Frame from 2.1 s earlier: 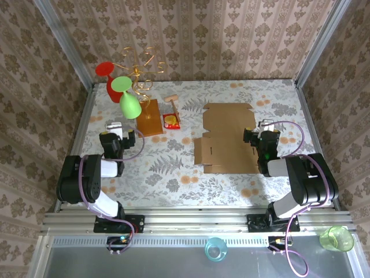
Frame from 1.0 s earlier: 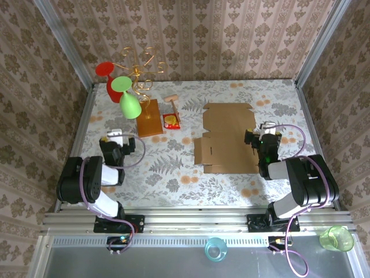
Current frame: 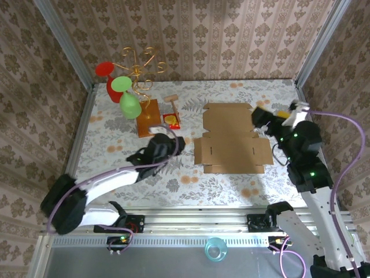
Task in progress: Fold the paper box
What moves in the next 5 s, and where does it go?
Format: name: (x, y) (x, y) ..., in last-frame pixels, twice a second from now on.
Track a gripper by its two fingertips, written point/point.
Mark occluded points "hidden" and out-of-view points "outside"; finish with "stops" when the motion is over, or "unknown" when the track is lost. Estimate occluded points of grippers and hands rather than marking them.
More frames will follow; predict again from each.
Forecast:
brown cardboard box: (231, 141) (231, 140) (233, 140) (233, 139) (233, 136) (234, 134) (235, 133) (235, 132) (234, 131) (238, 122) (245, 116)
robot's left gripper: (175, 141)/(182, 139) (198, 162)/(204, 158) (199, 167)/(205, 160) (206, 168)/(209, 160) (205, 158)/(205, 158) (208, 152)/(208, 152) (209, 151)/(209, 151) (209, 150)/(209, 150) (210, 150)/(210, 150) (206, 149)/(209, 144) (187, 113)/(192, 109)
robot's right gripper: (258, 106)/(278, 111) (246, 144)/(258, 151) (246, 147)/(256, 155) (247, 147)/(256, 154) (247, 150)/(255, 157) (243, 158)/(248, 170) (244, 155)/(245, 164) (243, 152)/(243, 160) (241, 152)/(242, 156) (242, 142)/(243, 142) (244, 116)/(244, 116)

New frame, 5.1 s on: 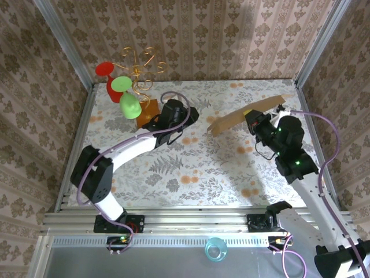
brown cardboard box: (247, 115) (243, 118) (230, 131) (229, 137) (230, 138) (232, 140) stops
robot's left gripper: (190, 115)/(196, 112) (208, 129)/(212, 127) (183, 133)/(189, 130) (191, 123)/(199, 119) (177, 143)/(177, 143) (188, 141)/(189, 141) (188, 141)/(189, 141) (187, 137)/(190, 136) (193, 136)/(196, 138) (196, 136)/(200, 138) (186, 132)/(189, 134)
robot's right gripper: (245, 113)/(245, 113) (239, 102)/(239, 102) (228, 103)/(228, 103) (226, 109)/(226, 109) (231, 112)/(231, 112) (235, 113)/(235, 114) (233, 117)/(233, 117) (232, 115)/(232, 116) stops

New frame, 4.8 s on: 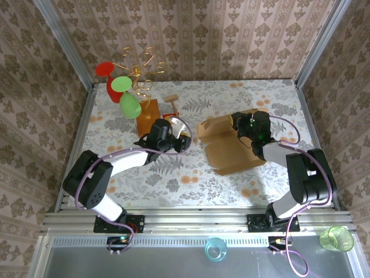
brown cardboard box: (234, 141) (234, 141) (234, 141) (235, 140) (234, 139) (234, 138) (232, 136) (231, 133) (228, 125) (225, 117) (226, 115)
robot's left gripper: (187, 135)/(192, 138) (191, 135)/(194, 138) (200, 134)/(203, 138) (203, 135)/(205, 139) (209, 135)/(212, 139) (207, 131)/(212, 136) (206, 128)/(210, 132) (204, 124)/(209, 128) (206, 122)/(211, 126) (206, 118)/(210, 121) (203, 117)/(206, 118)
robot's right gripper: (231, 115)/(231, 115) (231, 115)/(231, 115) (230, 115)/(230, 115) (231, 114)/(231, 114) (231, 114)/(231, 114) (231, 113)/(231, 113) (230, 110)/(230, 111) (227, 107)/(227, 107) (227, 107)/(227, 107) (227, 105)/(227, 105) (223, 113)/(223, 113)

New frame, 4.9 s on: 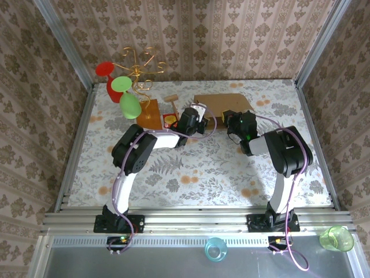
brown cardboard box: (223, 111) (238, 131) (238, 147) (234, 152) (233, 151) (233, 145) (234, 144) (234, 143) (233, 143) (232, 142) (230, 142)
robot's left gripper: (203, 117)/(206, 118) (204, 119)/(215, 125) (187, 114)/(198, 118) (182, 126)/(189, 129) (192, 130)/(198, 133) (201, 133)/(207, 137) (204, 133)/(208, 136) (203, 130)/(210, 134) (204, 127)/(208, 129) (205, 126)/(206, 126) (202, 125)/(203, 126)
robot's right gripper: (222, 112)/(222, 112) (232, 112)/(232, 112) (237, 119)/(237, 119) (227, 118)/(227, 118) (226, 116)/(226, 117) stops

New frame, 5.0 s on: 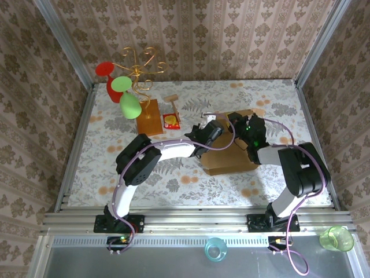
brown cardboard box: (230, 142) (221, 139) (206, 146) (205, 147) (205, 147) (205, 145) (208, 143) (207, 143) stops
robot's left gripper: (202, 125)/(203, 125) (191, 127)/(192, 127) (177, 132)/(178, 132) (176, 132)/(176, 133) (178, 130)/(178, 131) (179, 128)/(179, 128) (179, 128)/(180, 128) (179, 128)/(180, 128) stops
robot's right gripper: (227, 114)/(227, 116) (234, 112)/(234, 122) (242, 111)/(244, 119) (223, 108)/(226, 115) (219, 112)/(222, 118) (219, 113)/(221, 117) (234, 122)/(237, 130) (229, 130)/(232, 135) (228, 129)/(232, 134) (225, 127)/(230, 132) (223, 127)/(227, 131)

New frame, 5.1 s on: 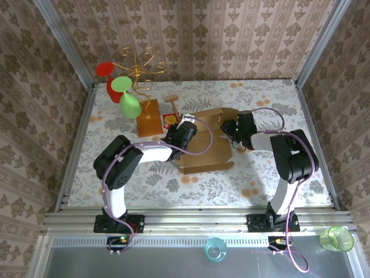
brown cardboard box: (205, 141) (205, 141) (205, 141) (201, 145) (197, 148) stops
robot's left gripper: (179, 125)/(179, 125) (179, 125)/(180, 125) (179, 125)/(180, 125) (175, 128)/(176, 129) (171, 131)/(172, 131) (171, 130)/(171, 131) (172, 129)/(173, 130) stops
robot's right gripper: (222, 126)/(226, 130) (216, 127)/(219, 131) (213, 129)/(217, 132) (234, 116)/(238, 118) (237, 121)/(239, 123) (221, 121)/(224, 122) (218, 127)/(221, 128) (216, 129)/(219, 129) (214, 130)/(218, 129) (211, 130)/(217, 129) (212, 128)/(219, 127)

